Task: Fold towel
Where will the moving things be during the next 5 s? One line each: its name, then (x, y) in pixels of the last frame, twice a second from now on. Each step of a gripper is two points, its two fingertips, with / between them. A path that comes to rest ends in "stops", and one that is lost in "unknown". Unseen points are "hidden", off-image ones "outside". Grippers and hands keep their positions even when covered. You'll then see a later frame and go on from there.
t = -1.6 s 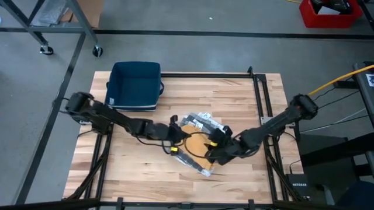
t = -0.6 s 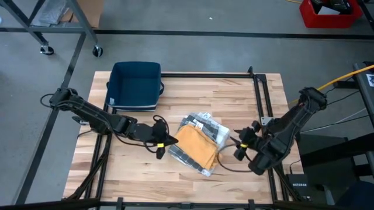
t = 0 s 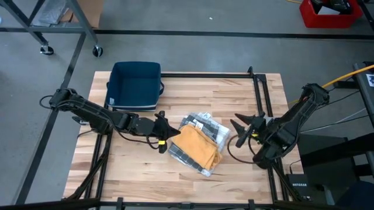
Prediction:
robot's left gripper: (181, 133)/(181, 133) (181, 130)/(181, 130) (181, 130)/(181, 130) (181, 130)/(181, 130) (181, 129)/(181, 129) (182, 127)/(182, 127) (185, 141)/(185, 141) (184, 146)/(184, 146) (184, 143)/(187, 145) (183, 146)/(187, 146) (179, 143)/(181, 144)
robot's right gripper: (231, 120)/(235, 114) (222, 130)/(226, 126) (219, 144)/(222, 139) (228, 143)/(227, 134) (252, 122)/(252, 114) (250, 130)/(250, 126) (247, 135)/(248, 131) (245, 136)/(246, 131) (246, 142)/(247, 137) (242, 140)/(245, 136) (240, 141)/(242, 137)

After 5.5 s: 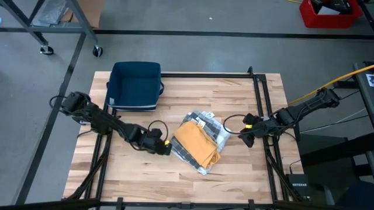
robot's left gripper: (163, 150)/(167, 151) (170, 157)/(175, 156) (174, 156)/(178, 155) (174, 155)/(178, 155) (174, 154)/(178, 154) (174, 154)/(178, 154) (175, 155)/(177, 155) (167, 153)/(168, 153) (166, 149)/(167, 148) (167, 146)/(171, 146) (174, 143)/(177, 143)
robot's right gripper: (238, 137)/(241, 133) (236, 133)/(239, 129) (231, 132)/(235, 127) (228, 131)/(231, 127) (229, 138)/(233, 135) (223, 134)/(228, 133) (233, 136)/(237, 134) (235, 136)/(240, 134) (230, 134)/(234, 132) (232, 136)/(236, 134) (227, 138)/(231, 136)

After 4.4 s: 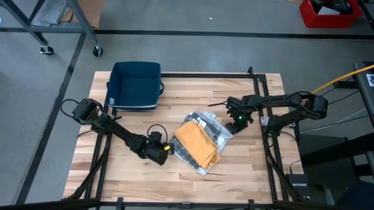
orange towel: (198, 144) (199, 144) (200, 145) (201, 144) (204, 141) (205, 134) (197, 123) (181, 109) (168, 101) (154, 94) (146, 88)
grey and white plaid towel: (200, 141) (201, 142) (201, 142) (202, 140) (203, 136) (201, 130) (190, 118) (173, 104) (160, 95) (148, 87) (141, 82)
robot's left gripper: (166, 147)/(170, 147) (171, 143)/(175, 143) (179, 145)/(182, 144) (188, 139)/(189, 139) (195, 135)/(195, 135) (198, 128)/(198, 128) (193, 117)/(193, 117) (176, 104)/(176, 104) (155, 92)/(155, 92) (141, 86)/(141, 86) (137, 82)/(137, 82)
robot's right gripper: (232, 135)/(236, 133) (228, 138)/(233, 136) (220, 138)/(224, 136) (209, 136)/(212, 135) (201, 129)/(203, 129) (194, 123)/(196, 122) (187, 115)/(188, 114) (169, 103)/(170, 102) (147, 88)/(148, 88) (136, 80)/(137, 80) (134, 73)/(135, 74)

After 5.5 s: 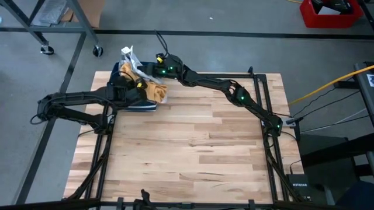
orange towel: (144, 84) (148, 94) (153, 97) (154, 94) (151, 91) (148, 88) (148, 94) (151, 101) stops
grey and white plaid towel: (142, 79) (146, 90) (149, 94) (150, 92) (148, 87) (146, 83) (145, 89) (145, 94) stops
blue fabric basket: (134, 87) (136, 89) (139, 92) (140, 92) (140, 92) (140, 92) (141, 93) (143, 94) stops
robot's left gripper: (133, 80)/(133, 80) (135, 88)/(135, 88) (139, 95)/(139, 95) (141, 90)/(142, 90) (139, 82)/(139, 82) (136, 80)/(136, 80) (136, 87)/(136, 87) (138, 94)/(138, 94) (135, 94)/(139, 95) (134, 91)/(139, 92) (143, 92)/(147, 93)
robot's right gripper: (135, 67)/(137, 68) (136, 77)/(139, 77) (138, 86)/(141, 85) (137, 82)/(139, 82) (135, 73)/(136, 73) (136, 68)/(137, 68) (136, 78)/(138, 78) (141, 83)/(143, 83) (141, 83)/(145, 81) (140, 73)/(143, 72) (137, 87)/(138, 86)

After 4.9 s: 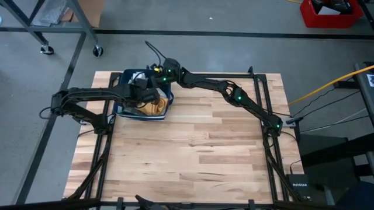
orange towel: (150, 103) (150, 103) (149, 100) (153, 95) (153, 95) (153, 96) (153, 95) (153, 95) (153, 95) (153, 94) (156, 97)
grey and white plaid towel: (146, 96) (146, 96) (147, 93) (151, 87) (151, 87) (151, 87) (151, 87) (151, 87) (151, 87) (152, 87) (155, 90)
blue fabric basket: (144, 95) (144, 95) (144, 93) (149, 88) (149, 88) (149, 88) (149, 88) (149, 88) (149, 88) (149, 88) (153, 91)
robot's left gripper: (143, 90)/(147, 91) (140, 97)/(144, 99) (138, 100)/(142, 102) (138, 100)/(142, 102) (137, 99)/(141, 101) (134, 95)/(139, 97) (132, 92)/(136, 94) (134, 92)/(138, 93) (135, 92)/(139, 93) (147, 91)/(149, 91) (164, 103)/(164, 103)
robot's right gripper: (137, 85)/(138, 84) (136, 95)/(137, 94) (145, 84)/(148, 83) (143, 74)/(145, 74) (140, 88)/(140, 87) (144, 87)/(143, 84) (149, 92)/(150, 85) (155, 81)/(158, 74) (154, 82)/(157, 75) (165, 87)/(167, 80) (177, 89)/(179, 81)

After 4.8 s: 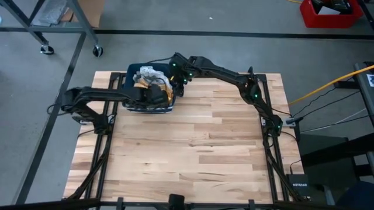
orange towel: (153, 93) (161, 103) (164, 106) (165, 108) stops
grey and white plaid towel: (152, 86) (159, 96) (162, 99) (163, 102) stops
blue fabric basket: (150, 88) (158, 96) (161, 100) (163, 101) stops
robot's left gripper: (155, 98)/(155, 98) (174, 113)/(174, 113) (183, 110)/(183, 110) (172, 96)/(172, 96) (175, 89)/(175, 89) (177, 90)/(177, 90) (177, 82)/(177, 82) (174, 97)/(174, 97) (175, 87)/(175, 87) (175, 81)/(175, 81) (163, 71)/(163, 71)
robot's right gripper: (171, 88)/(173, 81) (184, 85)/(185, 77) (196, 75)/(198, 66) (201, 70)/(203, 60) (200, 70)/(203, 60) (200, 70)/(203, 60) (200, 70)/(202, 60) (200, 70)/(202, 60) (200, 70)/(203, 61) (202, 71)/(204, 62) (214, 65)/(218, 55)

